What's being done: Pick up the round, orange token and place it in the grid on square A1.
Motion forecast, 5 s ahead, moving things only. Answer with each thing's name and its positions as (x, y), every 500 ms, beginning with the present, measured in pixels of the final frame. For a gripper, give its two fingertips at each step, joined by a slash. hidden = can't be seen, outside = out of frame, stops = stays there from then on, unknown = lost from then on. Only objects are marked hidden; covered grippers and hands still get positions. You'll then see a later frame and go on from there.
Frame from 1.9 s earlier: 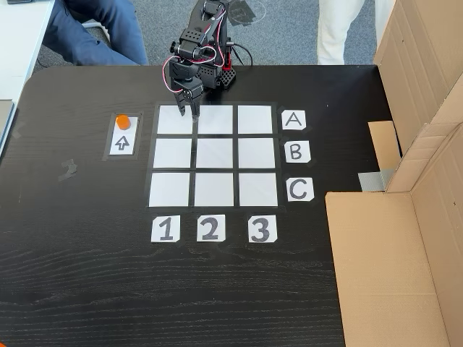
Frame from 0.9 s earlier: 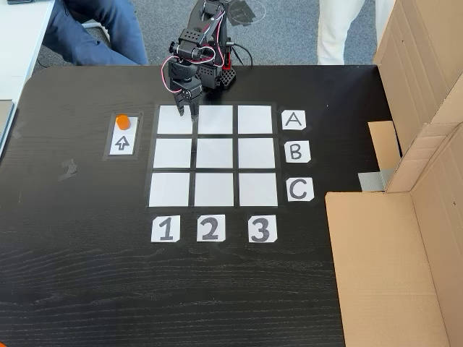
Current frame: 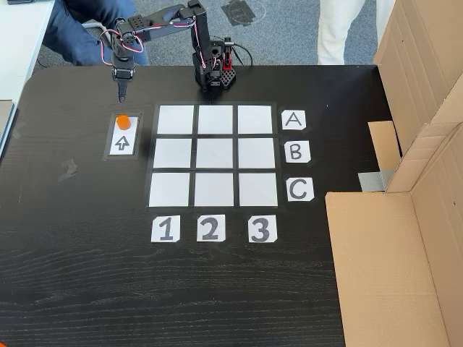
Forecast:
gripper: (121, 92)/(121, 101) (115, 100)/(114, 110) (117, 114)/(118, 125) (120, 119)/(122, 130) (122, 119)/(123, 130) (122, 112)/(122, 124) (122, 111)/(122, 123) (124, 115)/(124, 126) (124, 117)/(125, 128) (125, 117)/(125, 126) (122, 110)/(123, 118)

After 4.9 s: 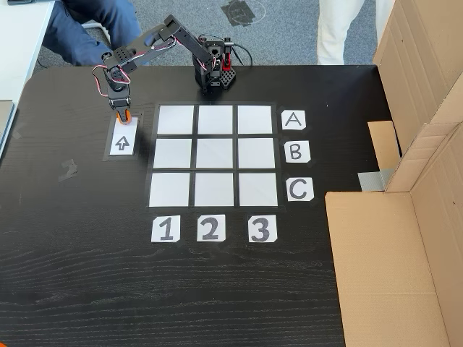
round orange token: (124, 116) (130, 103) (163, 103) (173, 112) (175, 116) stops
gripper: (124, 114)/(125, 122) (130, 101)/(131, 109) (162, 101)/(167, 109) (173, 110)/(178, 117) (173, 116)/(178, 122) (174, 115)/(179, 122) (176, 114)/(183, 124) (174, 113)/(184, 128) (156, 100)/(164, 116) (134, 66)/(134, 80) (135, 49)/(131, 58)

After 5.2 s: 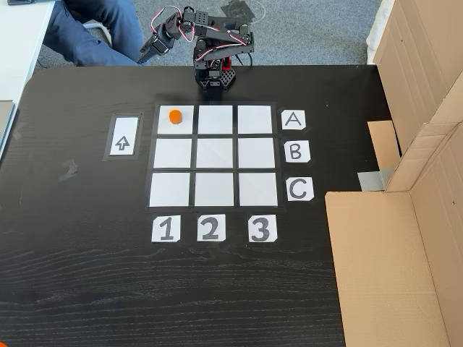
gripper: (140, 54)/(137, 63) (154, 69)/(152, 76) stops

